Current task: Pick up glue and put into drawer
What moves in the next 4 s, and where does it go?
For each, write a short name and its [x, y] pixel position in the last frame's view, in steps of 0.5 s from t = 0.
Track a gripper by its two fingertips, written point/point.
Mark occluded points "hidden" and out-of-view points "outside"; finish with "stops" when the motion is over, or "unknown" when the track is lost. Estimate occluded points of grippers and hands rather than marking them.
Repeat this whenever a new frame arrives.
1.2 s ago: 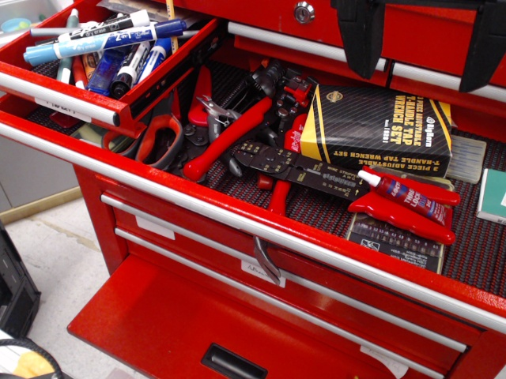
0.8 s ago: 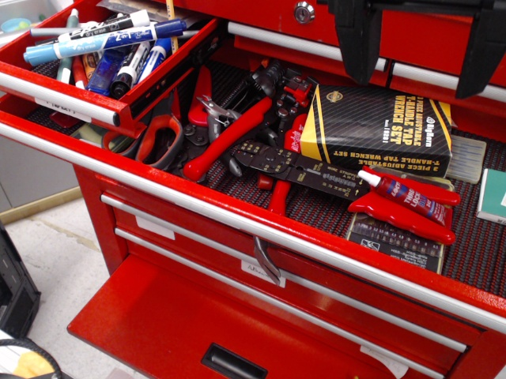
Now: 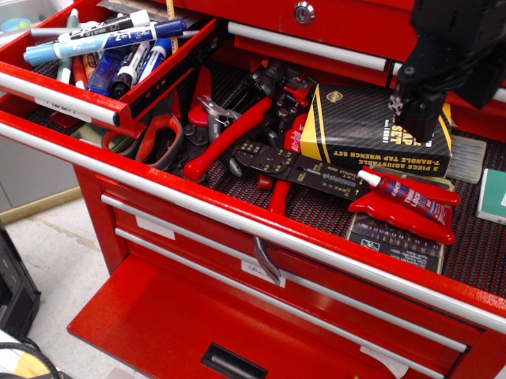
red glue tube: [406, 197] [408, 198] [409, 198] [410, 198] [355, 157] [285, 106] [215, 54] [162, 22] [130, 3]
black robot gripper: [424, 142]/[479, 109] [406, 158]/[448, 130] [389, 175]/[416, 150] [371, 191]/[385, 171] [320, 143]/[334, 128] [260, 79]/[277, 69] [200, 15]/[221, 9] outside outside

